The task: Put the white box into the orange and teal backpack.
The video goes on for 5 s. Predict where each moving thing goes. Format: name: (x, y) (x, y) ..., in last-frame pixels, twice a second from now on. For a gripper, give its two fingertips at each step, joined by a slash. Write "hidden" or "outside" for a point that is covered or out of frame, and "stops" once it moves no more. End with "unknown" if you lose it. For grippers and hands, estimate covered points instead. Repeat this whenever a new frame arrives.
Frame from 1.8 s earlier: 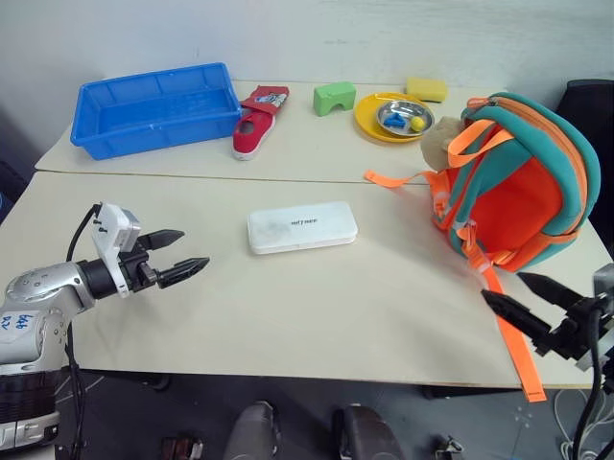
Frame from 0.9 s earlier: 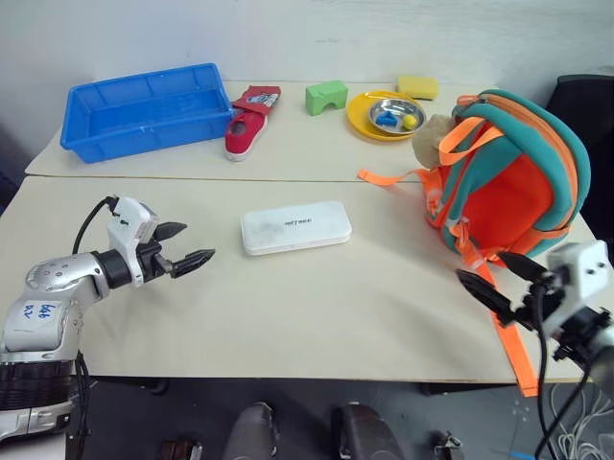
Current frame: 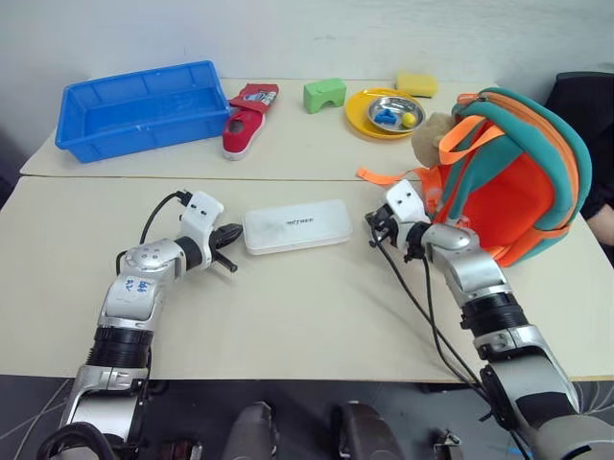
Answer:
white box: (296, 227) (300, 230) (304, 232) (309, 230) (315, 228) (324, 225) (315, 204) (280, 176) (263, 171) (256, 142) (292, 146)
orange and teal backpack: (508, 178) (508, 178) (508, 177) (512, 178) (516, 179) (520, 180) (517, 177) (514, 173) (508, 168) (473, 187) (466, 212)
beige plush zipper charm: (434, 139) (434, 138) (434, 138) (437, 139) (442, 139) (445, 140) (442, 139) (441, 133) (439, 126) (398, 166) (405, 199)
left gripper: (243, 226)/(241, 231) (244, 229)/(244, 234) (246, 232)/(248, 237) (257, 231)/(261, 232) (276, 228)/(281, 226) (292, 224)/(298, 219) (276, 206)/(282, 200) (245, 186)/(249, 178) (232, 180)/(236, 172) (221, 156)/(224, 147) (242, 159)/(248, 154)
right gripper: (365, 217)/(370, 214) (366, 228)/(372, 225) (367, 240)/(373, 237) (371, 238)/(375, 236) (373, 240)/(377, 237) (382, 247)/(389, 243) (425, 245)/(451, 239) (443, 201)/(479, 198) (422, 178)/(437, 178) (416, 222)/(425, 220) (434, 262)/(442, 261)

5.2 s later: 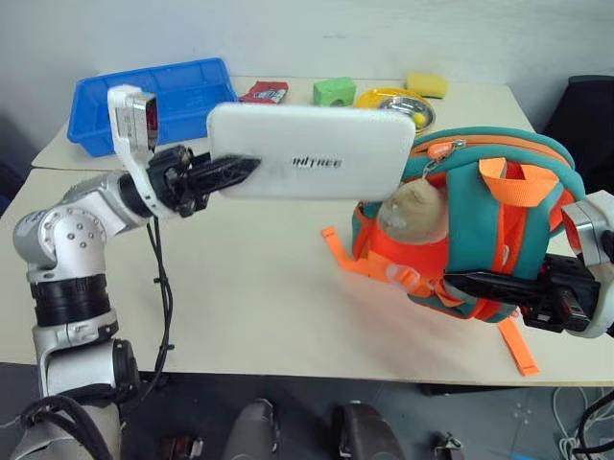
white box: (310, 151) (337, 140) (344, 124) (363, 154) (388, 191) (436, 215) hidden hidden hidden hidden hidden
orange and teal backpack: (466, 222) (475, 220) (482, 226) (492, 236) (493, 237) (490, 238) (488, 242) (492, 242) (493, 243) (491, 241) (487, 237)
beige plush zipper charm: (413, 211) (425, 210) (424, 217) (435, 223) (437, 230) (426, 232) (421, 240) (424, 230) (432, 227) (413, 234) (379, 247)
left gripper: (253, 163)/(261, 161) (277, 145)/(286, 149) (282, 131)/(292, 130) (312, 148)/(319, 160) (353, 168)/(355, 192) (416, 191)/(417, 217) (435, 192)/(430, 235) (418, 201)/(421, 255) (425, 204)/(438, 248) (407, 218)/(416, 246) (374, 234)/(377, 255)
right gripper: (443, 277)/(451, 276) (453, 272)/(460, 271) (457, 280)/(464, 279) (458, 285)/(466, 283) (449, 281)/(457, 280) (437, 286)/(445, 284) (433, 293)/(441, 291) (434, 290)/(442, 288) (435, 291)/(442, 289) (442, 290)/(450, 288) (451, 285)/(459, 285)

